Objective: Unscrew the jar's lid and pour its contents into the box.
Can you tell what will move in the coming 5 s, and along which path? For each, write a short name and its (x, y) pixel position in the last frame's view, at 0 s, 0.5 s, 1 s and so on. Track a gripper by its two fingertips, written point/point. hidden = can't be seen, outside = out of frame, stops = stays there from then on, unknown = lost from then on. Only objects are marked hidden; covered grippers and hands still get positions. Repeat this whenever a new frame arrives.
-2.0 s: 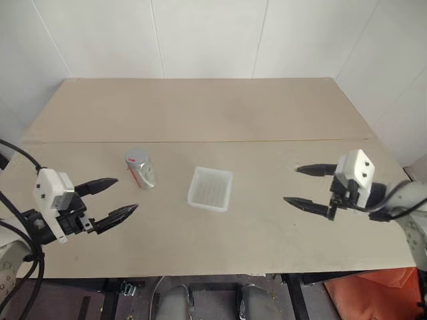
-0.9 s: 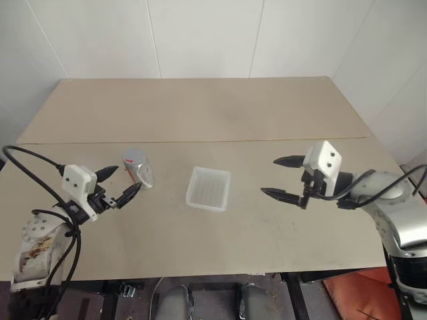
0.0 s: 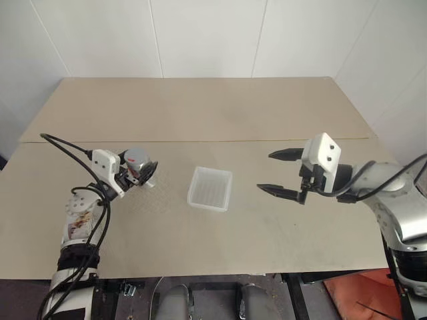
silver jar: (141, 171) (143, 174) (161, 154) (181, 157) (183, 155) (184, 167) (175, 161) (180, 157) (178, 155) (164, 160) (180, 157)
grey lid with red mark: (135, 157) (138, 161) (155, 133) (178, 137) (180, 135) (183, 146) (171, 139) (177, 137) (175, 134) (160, 140) (177, 137)
left gripper: (133, 150)/(158, 162) (138, 156)/(159, 165) (178, 136)/(183, 153) (200, 142)/(203, 160) (202, 141)/(204, 159) (202, 157)/(204, 178) (194, 148)/(197, 169) (200, 142)/(202, 161) (199, 140)/(200, 158) (185, 145)/(186, 164) (200, 143)/(201, 161)
right gripper: (268, 156)/(256, 185) (267, 157)/(256, 187) (212, 128)/(199, 162) (186, 119)/(171, 147) (181, 123)/(167, 146) (173, 133)/(180, 163) (171, 117)/(176, 152) (188, 113)/(171, 145) (188, 111)/(169, 138) (225, 98)/(206, 123) (190, 102)/(173, 133)

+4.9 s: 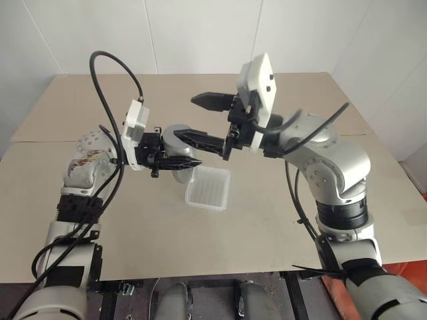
right gripper: (190, 100)/(173, 132) (189, 108)/(173, 139) (188, 116)/(173, 145) (197, 108)/(181, 136) (177, 103)/(157, 133) (167, 106)/(145, 137) (172, 113)/(152, 143) (184, 117)/(167, 146) (208, 112)/(189, 138) (187, 114)/(169, 145) (175, 119)/(158, 150)

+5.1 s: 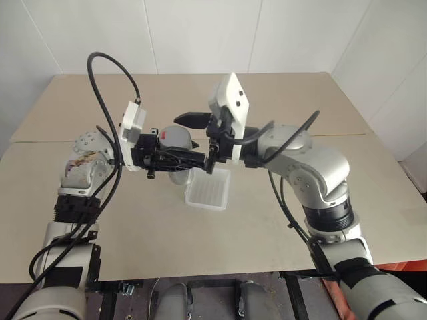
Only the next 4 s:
silver jar: (178, 159) (178, 159) (176, 156) (175, 153) (181, 149) (194, 143) (207, 138) (171, 128) (170, 163)
grey lid with red mark: (175, 138) (183, 121) (212, 146) (240, 171) (258, 186) (262, 186) stops
left gripper: (199, 145)/(198, 164) (199, 146)/(199, 165) (195, 142)/(197, 161) (190, 138)/(195, 156) (189, 135)/(200, 153) (204, 134)/(213, 147) (218, 133)/(227, 141) (167, 113)/(186, 127) (163, 147)/(185, 154)
right gripper: (173, 121)/(156, 151) (179, 109)/(167, 127) (214, 132)/(201, 150) (250, 155)/(234, 173) (263, 168)/(248, 189) (252, 165)/(240, 188) (241, 161)/(232, 188) (242, 162)/(232, 189) (240, 158)/(230, 183)

